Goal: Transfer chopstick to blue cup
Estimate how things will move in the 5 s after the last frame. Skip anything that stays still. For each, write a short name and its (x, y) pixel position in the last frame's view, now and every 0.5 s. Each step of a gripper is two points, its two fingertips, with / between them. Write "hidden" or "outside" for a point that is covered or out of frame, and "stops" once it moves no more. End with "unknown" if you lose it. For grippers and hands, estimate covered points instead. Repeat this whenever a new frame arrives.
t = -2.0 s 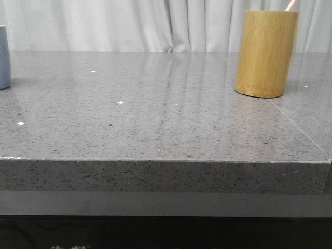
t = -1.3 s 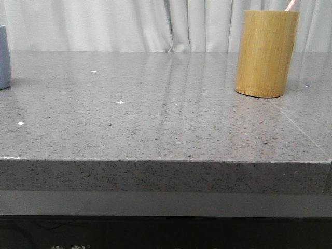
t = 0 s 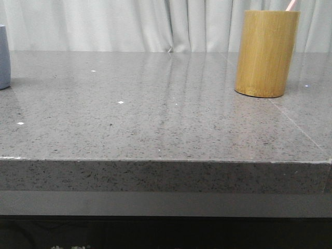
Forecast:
blue cup: (3, 58) (3, 58) (3, 58) (3, 58) (3, 58) (4, 57) (16, 44) (63, 39) (122, 50) (130, 55) (134, 55)
black gripper: outside outside outside outside outside outside outside (42, 25)/(49, 21) (103, 36)/(110, 33) (109, 42)/(116, 39) (113, 42)/(120, 39)

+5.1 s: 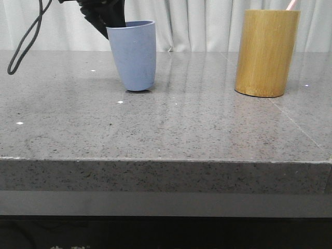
pink chopstick: (280, 26) (280, 26) (280, 26) (280, 26) (280, 26) (280, 26) (279, 25) (295, 6) hidden (134, 6) (139, 16)
black gripper: (114, 42)/(121, 38) (113, 36)/(128, 32) outside outside outside outside outside outside outside outside outside

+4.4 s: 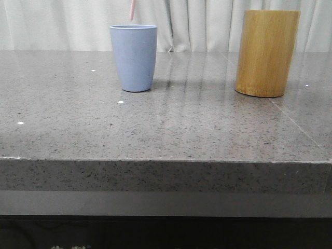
pink chopstick: (133, 4) (138, 14) (143, 25) (147, 27) stops

